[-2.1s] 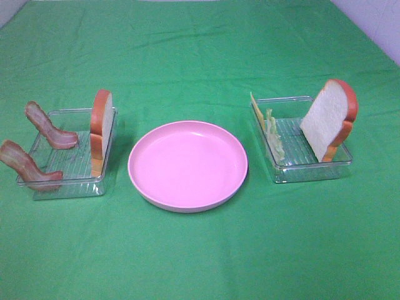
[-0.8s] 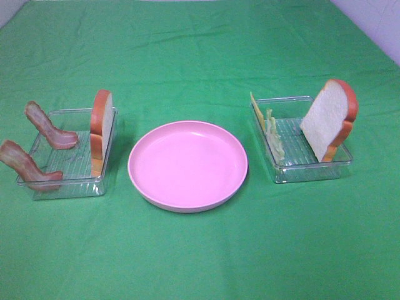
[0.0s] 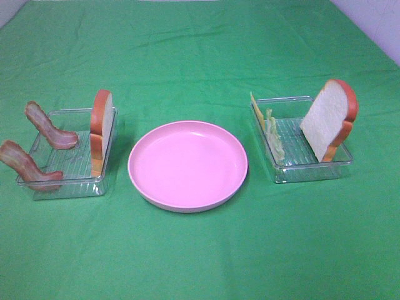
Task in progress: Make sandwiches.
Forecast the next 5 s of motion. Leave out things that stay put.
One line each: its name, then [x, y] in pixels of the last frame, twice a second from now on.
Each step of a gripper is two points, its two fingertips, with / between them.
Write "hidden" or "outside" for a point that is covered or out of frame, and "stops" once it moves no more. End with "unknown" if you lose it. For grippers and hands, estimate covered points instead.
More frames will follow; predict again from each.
white bread slice: [101, 131] [101, 131] [101, 131] [101, 131] [101, 131] [100, 132] [98, 119] [119, 108] [164, 113] [183, 130] [194, 142]
left gripper: outside outside outside [13, 97]/[45, 92] [51, 104]/[104, 102] [76, 120]/[111, 122] [82, 107]/[102, 112] [96, 96]/[117, 99] [136, 108]/[155, 103] [154, 128]/[173, 121] [165, 141]/[184, 133]

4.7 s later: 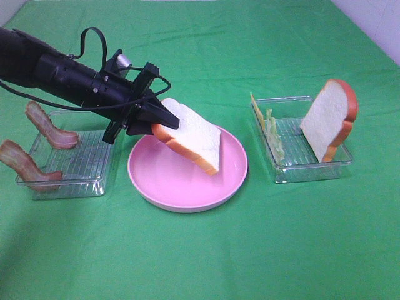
white bread slice: [188, 136] [197, 146] [190, 154] [185, 162] stops
left gripper: [159, 134]/[179, 127] [168, 145]/[187, 136] [158, 144]/[185, 130] [115, 125]/[154, 120] outside outside outside outside outside outside outside

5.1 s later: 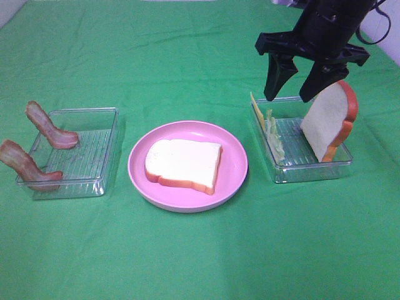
lettuce leaf: [274, 136] [275, 136] [280, 131] [291, 117] [255, 94] [185, 117] [166, 142] [174, 157] [181, 161] stops
right gripper: [269, 101]/[304, 102] [262, 128]/[289, 129] [272, 125]/[284, 124] [285, 106]/[293, 103] [253, 82]/[259, 78] [183, 105]/[189, 101] [165, 128]/[172, 124] [177, 139]/[186, 136] [184, 120]/[221, 118] [230, 78]/[280, 71] outside

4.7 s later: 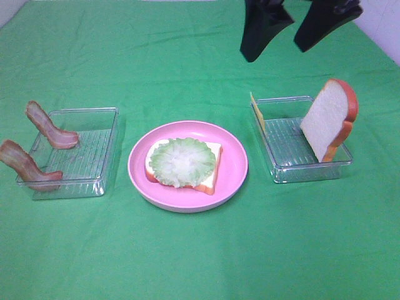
bacon strip: [28, 167] [28, 167] [28, 167] [28, 167] [28, 167] [28, 167] [28, 167] [28, 167] [28, 167] [31, 169] [49, 134]
left gripper: outside outside outside outside outside outside [0, 154]/[41, 154] [0, 160]/[42, 159] [0, 169]/[41, 167] [19, 165]/[27, 165] [41, 126]/[48, 128]

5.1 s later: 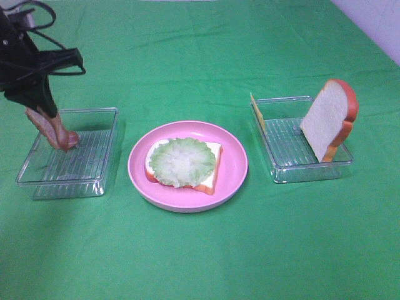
bacon strip: [54, 124] [144, 99] [215, 133] [209, 147] [195, 153] [195, 155] stops
bacon strip: [49, 127] [49, 127] [49, 127] [49, 127] [49, 127] [49, 127] [49, 127] [49, 127] [49, 127] [49, 127] [68, 110]
left gripper: [47, 116]/[54, 117] [140, 92]/[146, 90] [211, 128]/[216, 126] [199, 143]/[207, 141] [169, 149]/[181, 145] [96, 126]/[123, 120] [23, 102]/[65, 95] [1, 105]/[44, 99] [9, 114]/[41, 110] [26, 120]/[41, 118] [49, 101]/[60, 98]

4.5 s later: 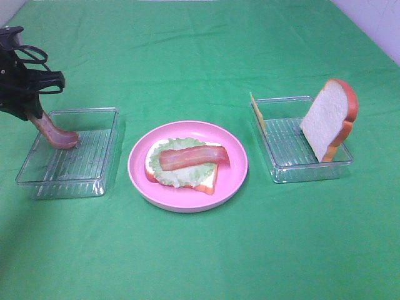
bacon strip: [49, 127] [70, 109] [90, 90] [116, 74] [205, 97] [218, 138] [195, 153] [186, 155] stops
left gripper: [27, 120]/[41, 118] [50, 99]/[61, 97] [73, 78]/[82, 75] [102, 60]/[109, 56] [191, 85]/[197, 81] [202, 128]/[208, 125] [170, 143]/[176, 141] [148, 128]/[171, 126] [96, 65]/[143, 68] [6, 86]/[30, 86] outside

